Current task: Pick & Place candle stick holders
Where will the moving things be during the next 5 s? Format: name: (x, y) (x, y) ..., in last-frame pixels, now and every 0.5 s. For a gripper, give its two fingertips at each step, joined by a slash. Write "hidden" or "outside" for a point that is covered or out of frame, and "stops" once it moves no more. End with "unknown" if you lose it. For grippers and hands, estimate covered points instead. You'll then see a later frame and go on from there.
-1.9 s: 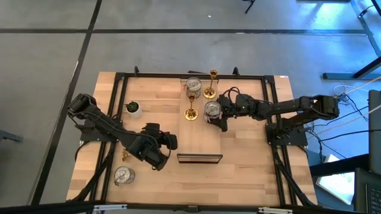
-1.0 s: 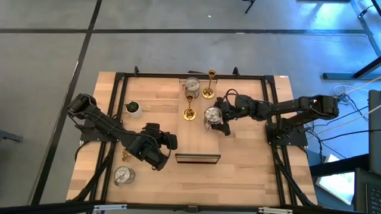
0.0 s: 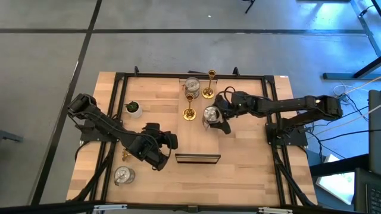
robot's left gripper: (171, 132)/(171, 132) (171, 131)/(171, 131) (171, 131)/(171, 131) (171, 131)/(171, 131) (171, 132)/(171, 132) (171, 131)/(171, 131) (171, 133)/(171, 133) (176, 143)/(176, 143) (178, 150)/(178, 150) (177, 153)/(177, 153) (176, 153)/(176, 153)
robot's right gripper: (206, 126)/(204, 111) (211, 126)/(209, 111) (209, 123)/(207, 108) (203, 121)/(201, 105) (203, 121)/(201, 106) (205, 120)/(202, 104) (224, 124)/(219, 109) (242, 152)/(236, 138) (218, 184)/(211, 163) (202, 153)/(193, 137) (216, 128)/(215, 128)

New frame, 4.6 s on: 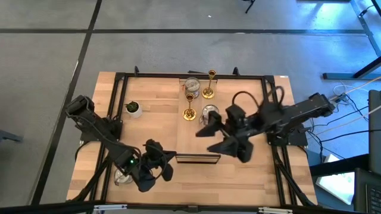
robot's left gripper: (177, 153)/(177, 153) (176, 153)/(176, 153) (176, 156)/(176, 156) (176, 155)/(176, 155) (180, 145)/(180, 145) (193, 131)/(193, 131) (196, 128)/(196, 128) (196, 127)/(196, 127) (196, 127)/(196, 127) (197, 124)/(197, 124) (193, 127)/(193, 127)
robot's right gripper: (205, 148)/(194, 134) (220, 132)/(220, 131) (228, 180)/(228, 180) (213, 185)/(213, 185) (220, 164)/(220, 164) (226, 142)/(226, 142) (218, 130)/(218, 130) (211, 127)/(211, 127) (210, 121)/(210, 121) (210, 120)/(210, 120) (218, 120)/(218, 120)

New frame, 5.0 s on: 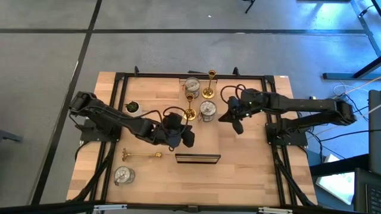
gold candlestick holder: (141, 155) (141, 155) (141, 155) (141, 155) (141, 155) (141, 155) (141, 155) (141, 155) (141, 155) (141, 156) (145, 148)
robot's left gripper: (193, 127)/(193, 127) (179, 117)/(179, 117) (174, 118)/(174, 118) (171, 117)/(171, 117) (175, 142)/(175, 142) (149, 152)/(149, 152) (138, 162)/(138, 162) (138, 160)/(138, 163) (144, 152)/(144, 159) (134, 156)/(134, 163) (139, 154)/(139, 154)
robot's right gripper: (218, 120)/(218, 120) (226, 122)/(226, 122) (224, 121)/(224, 121) (221, 129)/(221, 129) (215, 140)/(215, 140) (214, 140)/(214, 140) (214, 138)/(214, 138) (214, 138)/(214, 138) (214, 139)/(214, 139) stops

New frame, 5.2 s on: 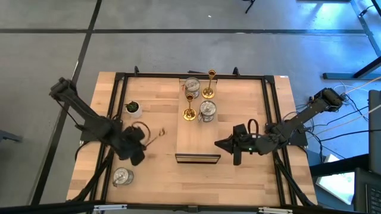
gold candlestick holder: (148, 143) (170, 136) (192, 138) (203, 141) (205, 140) (205, 136) (205, 133) (207, 132) stops
robot's left gripper: (145, 150)/(145, 150) (165, 135)/(165, 135) (195, 143)/(195, 143) (207, 146)/(207, 147) (206, 147)/(206, 148) (188, 132)/(189, 137) (180, 122)/(181, 127) (178, 125)/(179, 130) stops
robot's right gripper: (215, 143)/(215, 143) (214, 138)/(213, 135) (210, 136)/(209, 131) (201, 141)/(200, 136) (200, 138)/(200, 138) (204, 137)/(204, 136) (201, 132)/(202, 131) (205, 128)/(206, 128) (206, 127)/(206, 126) (206, 129)/(206, 128) (204, 133)/(207, 129)

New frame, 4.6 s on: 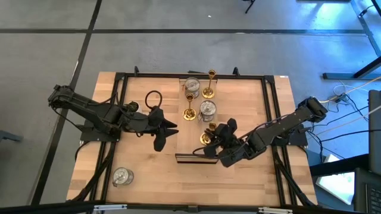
robot's left gripper: (178, 127)/(179, 131) (178, 127)/(179, 132) (175, 131)/(176, 136) (164, 148)/(165, 152) (127, 173)/(131, 176) (111, 186)/(115, 188) (107, 191)/(108, 191) (112, 186)/(112, 186) (130, 169)/(130, 169) (155, 156)/(155, 156) (131, 143)/(131, 143)
robot's right gripper: (205, 130)/(206, 129) (204, 135)/(207, 131) (213, 137)/(216, 133) (218, 151)/(220, 146) (231, 169)/(231, 163) (232, 162)/(234, 156) (232, 164)/(234, 158) (231, 165)/(233, 159) (232, 165)/(233, 158) (233, 162)/(235, 156) (232, 160)/(233, 154)

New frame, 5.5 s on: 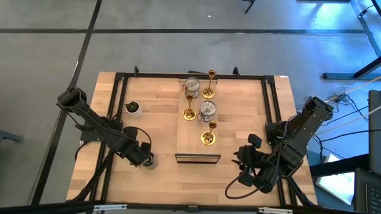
robot's left gripper: (133, 146)/(133, 146) (144, 154)/(144, 154) (151, 147)/(151, 147) (154, 162)/(156, 165) (152, 167)/(160, 175) (148, 160)/(157, 168) (143, 159)/(155, 167) (147, 156)/(159, 164) (148, 159)/(160, 168) (146, 160)/(158, 170) (146, 160)/(157, 170)

